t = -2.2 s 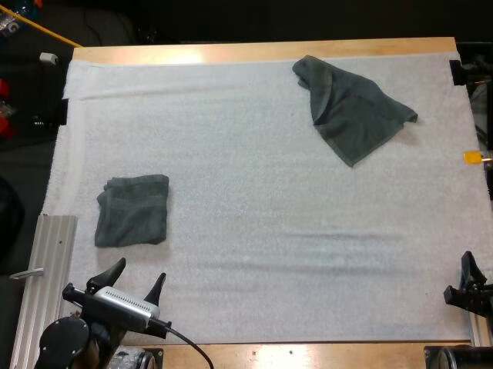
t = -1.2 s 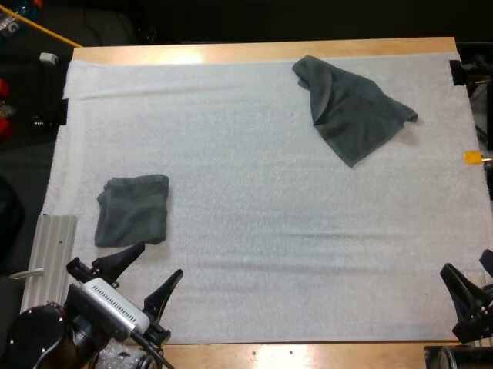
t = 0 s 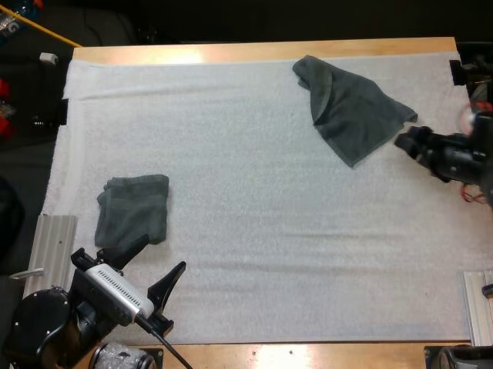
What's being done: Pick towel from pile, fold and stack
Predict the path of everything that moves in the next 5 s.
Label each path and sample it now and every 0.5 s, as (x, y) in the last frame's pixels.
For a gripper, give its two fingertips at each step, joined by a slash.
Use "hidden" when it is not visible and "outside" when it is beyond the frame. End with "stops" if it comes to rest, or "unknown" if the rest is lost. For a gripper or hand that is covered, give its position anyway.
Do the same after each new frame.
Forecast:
dark gray towel: (352, 109) (352, 109) (352, 109) (352, 109) (344, 113) (305, 160) (290, 187) stops
robot's left gripper: (148, 244)/(180, 266) (148, 244)/(180, 266) (149, 248)/(181, 270) (149, 249)/(181, 271) (149, 249)/(181, 271) (149, 249)/(181, 271) (149, 249)/(181, 271) (150, 256)/(181, 277) (154, 262)/(184, 283) stops
robot's right gripper: (396, 142)/(423, 149) (352, 147)/(376, 159) (342, 148)/(363, 162) (357, 152)/(359, 154) (337, 155)/(337, 155) (278, 210)/(279, 210) (243, 253)/(263, 238) (274, 241)/(299, 226) (333, 215)/(360, 207) (337, 221)/(363, 216) (337, 218)/(353, 217)

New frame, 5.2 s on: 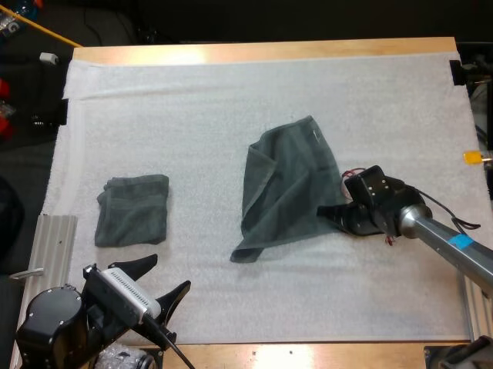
dark gray towel: (290, 189) (302, 209) (307, 217) (307, 217) (307, 217) (307, 216) (311, 223) (317, 233) (322, 246) (318, 273) (307, 266)
robot's left gripper: (156, 264)/(186, 285) (183, 266)/(207, 286) (226, 262)/(246, 289) (254, 263)/(273, 288) (263, 260)/(282, 283) (266, 270)/(277, 285) (271, 272)/(272, 273) (265, 245)/(266, 246) (247, 239)/(248, 240) (245, 270)/(246, 272) (257, 209)/(257, 210)
robot's right gripper: (346, 222)/(349, 222) (378, 247)/(379, 247) (381, 251)/(383, 251) (378, 246)/(379, 245) (376, 243)/(378, 243) (375, 240)/(376, 240) (376, 233)/(377, 232) (395, 215)/(397, 214) (410, 225)/(412, 224) (405, 253)/(407, 252) (361, 220)/(362, 220)

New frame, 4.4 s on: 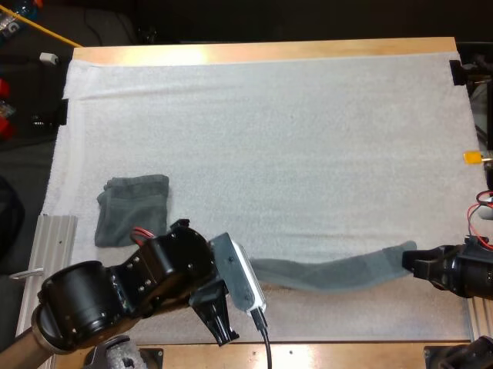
dark gray towel: (320, 273) (310, 272) (299, 243) (300, 232) (300, 223) stops
robot's left gripper: (246, 273)/(246, 274) (256, 226)/(257, 227) (252, 174)/(253, 175) (253, 175)/(254, 175) (245, 164)/(251, 168) (235, 144)/(258, 159) (202, 160)/(231, 173) (170, 222)/(200, 234) (169, 265)/(197, 275) (190, 262)/(216, 271) (191, 262)/(216, 271)
robot's right gripper: (406, 252)/(408, 251) (372, 231)/(374, 231) (329, 184)/(330, 184) (354, 164)/(356, 165) (356, 156)/(360, 158) (329, 123)/(353, 128) (353, 167)/(383, 160) (390, 234)/(423, 225) (401, 272)/(434, 263) (373, 263)/(402, 258) (355, 263)/(382, 261)

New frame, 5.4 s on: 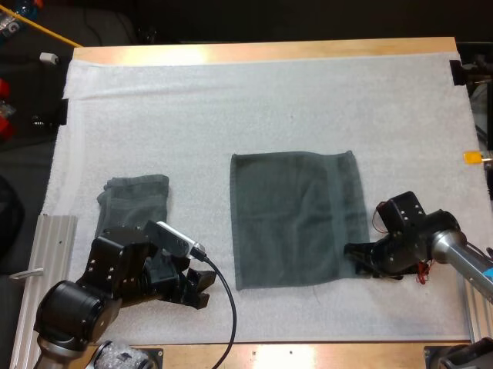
dark gray towel: (300, 220) (300, 220) (299, 222) (299, 222) (299, 222) (299, 222) (300, 224) (303, 231) stops
robot's left gripper: (192, 262)/(217, 271) (195, 254)/(220, 264) (214, 269)/(236, 276) (233, 272)/(256, 282) (239, 272)/(260, 280) (249, 275)/(249, 275) (241, 276)/(241, 276) (242, 286)/(242, 286) (245, 277)/(263, 295) (251, 283)/(267, 300) (253, 286)/(264, 297)
robot's right gripper: (361, 268)/(378, 268) (369, 270)/(371, 269) (365, 279)/(366, 279) (367, 278)/(369, 277) (367, 278)/(369, 277) (367, 278)/(369, 277) (372, 270)/(373, 269) stops

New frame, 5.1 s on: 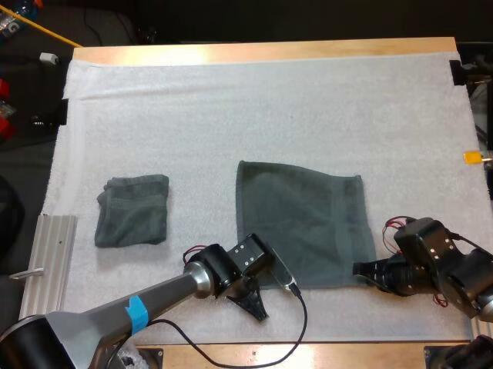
dark gray towel: (303, 229) (305, 231) (306, 235) (305, 229) (304, 220) (303, 213) stops
robot's left gripper: (256, 287)/(260, 292) (264, 277)/(265, 278) (262, 275)/(262, 276) (261, 234)/(262, 235) (254, 214)/(255, 214) (250, 205)/(251, 206) (243, 190)/(261, 200) (216, 192)/(243, 207) (210, 249)/(233, 260) (209, 253)/(232, 263) (209, 253)/(232, 262)
robot's right gripper: (373, 273)/(374, 273) (372, 273)/(374, 273) (372, 273)/(374, 273) (358, 231)/(360, 232) (360, 212)/(361, 213) (360, 201)/(361, 202) (339, 173)/(365, 183) (354, 204)/(386, 201) (387, 234)/(425, 225) (383, 222)/(420, 212) (377, 209)/(405, 210)

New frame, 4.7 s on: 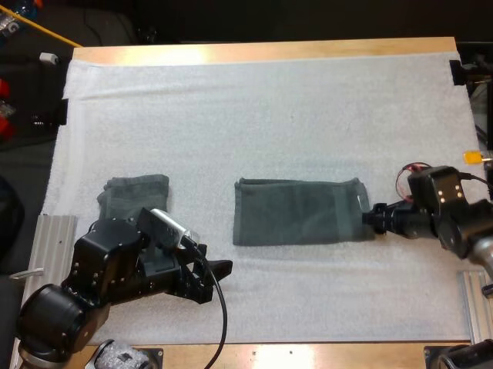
dark gray towel: (303, 212) (303, 212) (303, 212) (303, 212) (313, 216) (354, 219) (342, 223) (336, 223) (329, 223) (324, 224) (325, 224)
robot's right gripper: (376, 219)/(409, 211) (373, 207)/(398, 209) (357, 201)/(379, 209) (347, 205)/(367, 211) (373, 222)/(374, 222) (421, 206)/(422, 205) (360, 213)/(360, 213) (327, 214)/(327, 214) (303, 217)/(327, 218) (278, 223)/(303, 223) (277, 220)/(302, 218)

